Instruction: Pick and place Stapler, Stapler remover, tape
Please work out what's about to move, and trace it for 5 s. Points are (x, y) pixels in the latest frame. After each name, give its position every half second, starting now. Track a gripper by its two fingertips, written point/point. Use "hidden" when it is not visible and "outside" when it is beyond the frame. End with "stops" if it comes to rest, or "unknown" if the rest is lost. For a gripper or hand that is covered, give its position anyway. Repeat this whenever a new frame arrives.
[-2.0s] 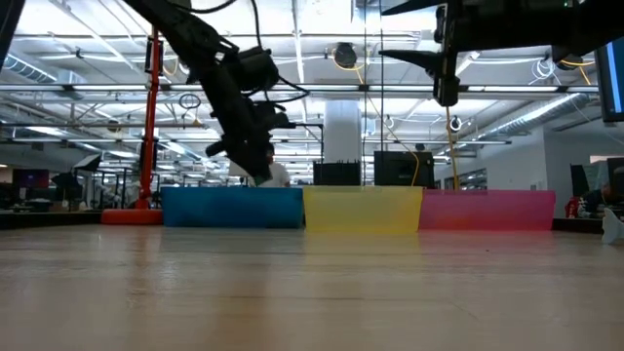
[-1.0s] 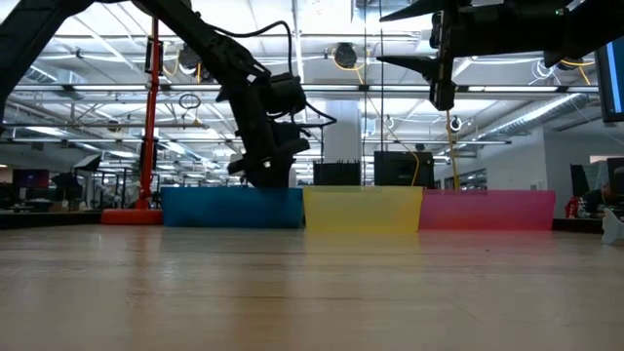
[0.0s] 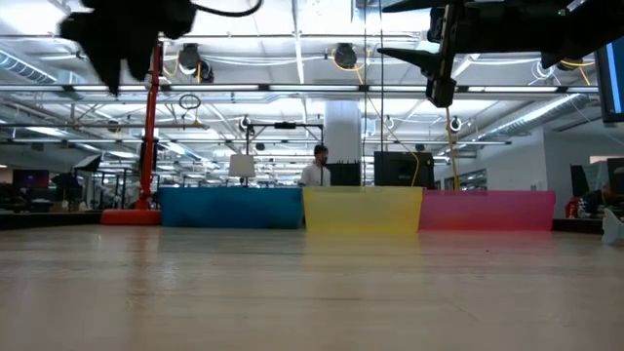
grey stapler: hidden hidden hidden hidden hidden hidden (331, 115) (344, 160) (351, 187) hidden hidden
robot's left gripper: (119, 96)/(142, 85) outside/(17, 169) outside outside (15, 235)/(21, 234) (297, 54)/(299, 50) (341, 113)/(343, 112) (353, 175)/(356, 174) (348, 185)/(355, 183) (345, 174)/(360, 165) (335, 126)/(348, 118)
robot's right gripper: (381, 14)/(379, 49) (381, 14)/(379, 49) (381, 14)/(379, 49) (381, 14)/(379, 49) (381, 13)/(378, 48) (381, 12)/(378, 47) outside/(394, 12) (430, 22)/(427, 51) (435, 36)/(433, 62) (439, 35)/(434, 59) (483, 50)/(476, 82)

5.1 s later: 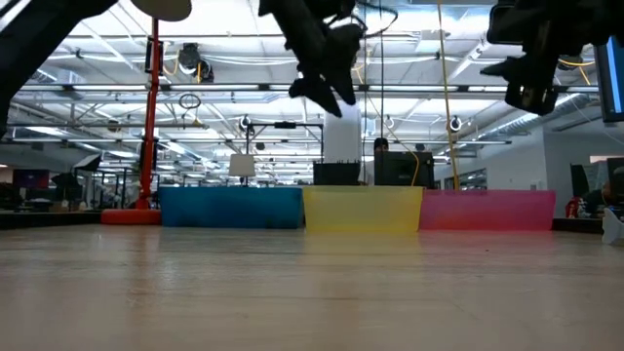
light grey stapler: (620, 228) (620, 228) (620, 228) (620, 228) (620, 228) (620, 228) (619, 229) (610, 230) (599, 230) (588, 229) (532, 199)
robot's left gripper: (338, 117)/(350, 108) (336, 92)/(346, 77) (260, 72)/(262, 48) (179, 79)/(174, 53) (170, 85)/(165, 59) stops
robot's right gripper: (487, 39)/(483, 73) (496, 12)/(487, 48) (515, 12)/(507, 45) (565, 91)/(576, 106) (602, 114)/outside outside outside outside outside outside (565, 213)/(565, 213)

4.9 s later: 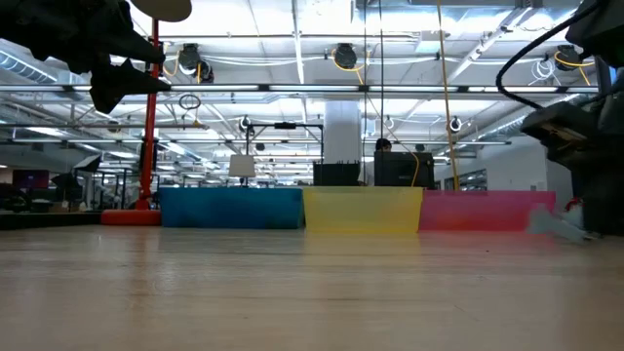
light grey stapler: (558, 225) (444, 111) (391, 67) (358, 118) (348, 171) hidden hidden hidden hidden hidden hidden
robot's left gripper: (171, 87)/(167, 61) (171, 87)/(167, 60) (171, 87)/(167, 60) (170, 87)/(167, 61) (169, 91)/(166, 65) (169, 91)/(166, 65) (171, 87)/(167, 62) (157, 62)/(146, 37) (151, 53)/(134, 28) (150, 69)/(127, 43) (150, 67)/(127, 43)
robot's right gripper: (601, 232)/(601, 232) (448, 109)/(448, 109) (397, 66)/(397, 66) (368, 125)/(368, 125) (365, 184)/(365, 184) (373, 203)/(374, 203) (369, 190)/(372, 191) (389, 118)/(390, 119) (441, 101)/(442, 104) (470, 120)/(471, 124) (474, 142)/(475, 145)

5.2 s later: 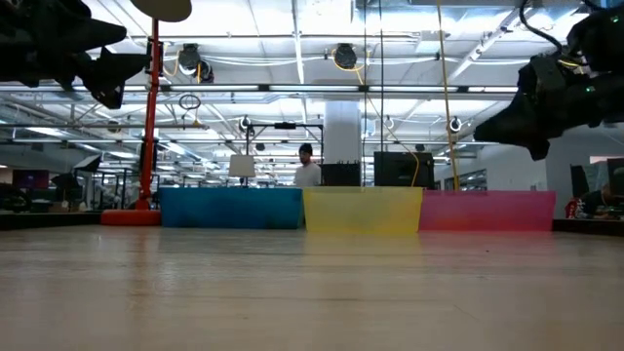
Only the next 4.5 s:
robot's left gripper: (151, 60)/(128, 35) (153, 91)/(136, 69) (153, 98)/(136, 75) stops

